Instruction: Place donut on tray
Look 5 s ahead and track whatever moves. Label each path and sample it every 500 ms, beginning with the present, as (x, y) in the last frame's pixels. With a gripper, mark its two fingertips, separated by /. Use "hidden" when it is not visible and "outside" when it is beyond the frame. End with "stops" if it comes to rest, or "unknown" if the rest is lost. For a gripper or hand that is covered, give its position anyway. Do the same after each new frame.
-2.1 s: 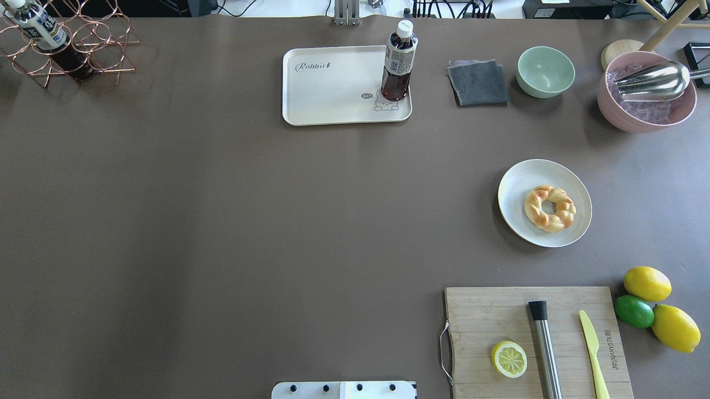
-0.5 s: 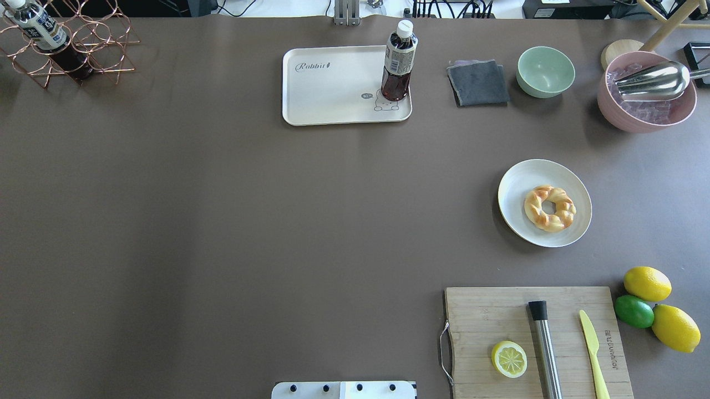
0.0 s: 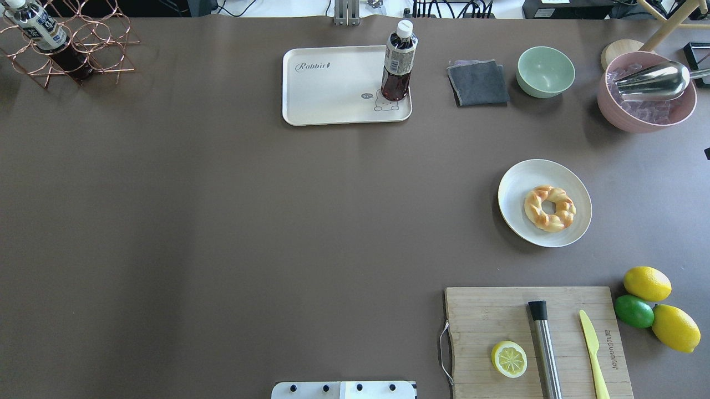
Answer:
white round plate: (545, 203) (545, 203) (545, 203) (545, 203) (545, 203) (541, 201) (532, 196) (493, 191) (449, 186) (405, 199) (373, 211)
golden twisted donut: (550, 208) (550, 208) (550, 208) (550, 208) (550, 208) (546, 206) (538, 202) (499, 198) (455, 194) (412, 207) (380, 219)
robot's left gripper: outside outside outside outside outside outside outside outside (73, 161)/(115, 153) (214, 197)/(257, 186) (256, 209)/(297, 197)
robot's right gripper: outside (657, 165)/(693, 164) (611, 180)/(639, 180) (581, 194)/(608, 193) (572, 195)/(595, 194) (578, 196)/(588, 196) (574, 191)/(575, 191) (543, 182)/(545, 182) (495, 188)/(497, 188) (453, 202)/(454, 202) (426, 217)/(428, 218)

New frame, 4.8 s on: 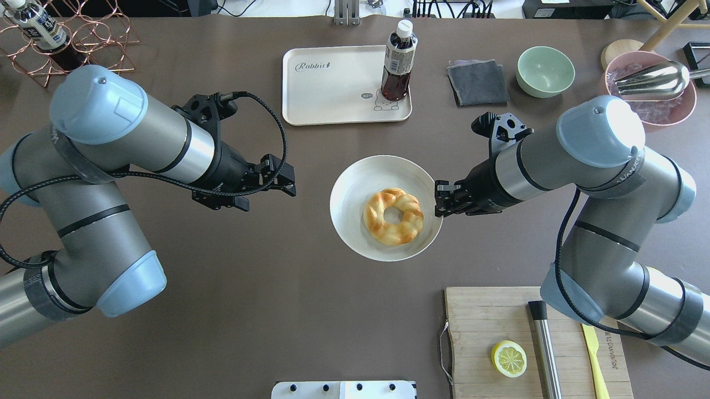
white round plate: (386, 208) (353, 215) (347, 216) (343, 214) (337, 180) (330, 146) (323, 114) (319, 92) (318, 77) (327, 79) (330, 81)
golden twisted donut: (393, 216) (361, 223) (354, 223) (350, 220) (348, 184) (345, 147) (342, 112) (337, 89) (335, 73) (342, 75) (345, 76)
robot's left gripper: (246, 206)/(289, 194) (264, 217)/(303, 205) (275, 224)/(305, 214) (290, 226)/(297, 223) (292, 224)/(295, 222) (281, 183)/(284, 181) (283, 129)/(285, 127) (286, 101)/(288, 99) (291, 103)/(293, 101) (299, 104)/(301, 102) (298, 108)/(306, 99)
robot's right gripper: (438, 212)/(439, 212) (407, 219)/(408, 220) (398, 219)/(400, 220) (396, 218)/(398, 219) (390, 216)/(403, 218) (394, 188)/(437, 200) (428, 174)/(472, 186) (469, 180)/(512, 187) (489, 179)/(533, 183) (492, 177)/(536, 182) (496, 178)/(540, 183)

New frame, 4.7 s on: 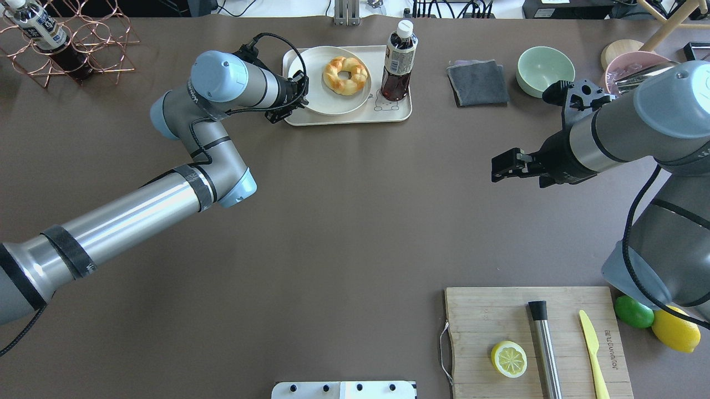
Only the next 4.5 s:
robot's left gripper: (301, 105)/(302, 103) (296, 108)/(307, 95) (279, 107)/(298, 88) (177, 115)/(204, 104) outside/(20, 138) outside outside outside stops
robot's right gripper: (493, 178)/(537, 183) (498, 177)/(541, 183) (529, 172)/(574, 175) (625, 157)/(668, 152) outside outside stops

